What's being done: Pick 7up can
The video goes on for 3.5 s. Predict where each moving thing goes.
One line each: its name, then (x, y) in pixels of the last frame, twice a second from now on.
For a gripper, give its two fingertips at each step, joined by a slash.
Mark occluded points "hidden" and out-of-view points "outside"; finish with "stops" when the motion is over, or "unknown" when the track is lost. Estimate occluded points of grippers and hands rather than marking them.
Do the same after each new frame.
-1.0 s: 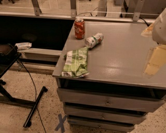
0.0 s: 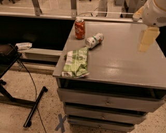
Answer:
white and green 7up can: (94, 41) (94, 41) (94, 41) (94, 41) (94, 41) (95, 39) (101, 33) (107, 28)
robot gripper: (141, 52)/(133, 17) (125, 38)/(114, 6) (111, 38)/(97, 10) (102, 43)/(85, 21) (97, 47)/(81, 28) (96, 46)/(88, 33) (101, 40)/(96, 29) (107, 34)/(101, 23)

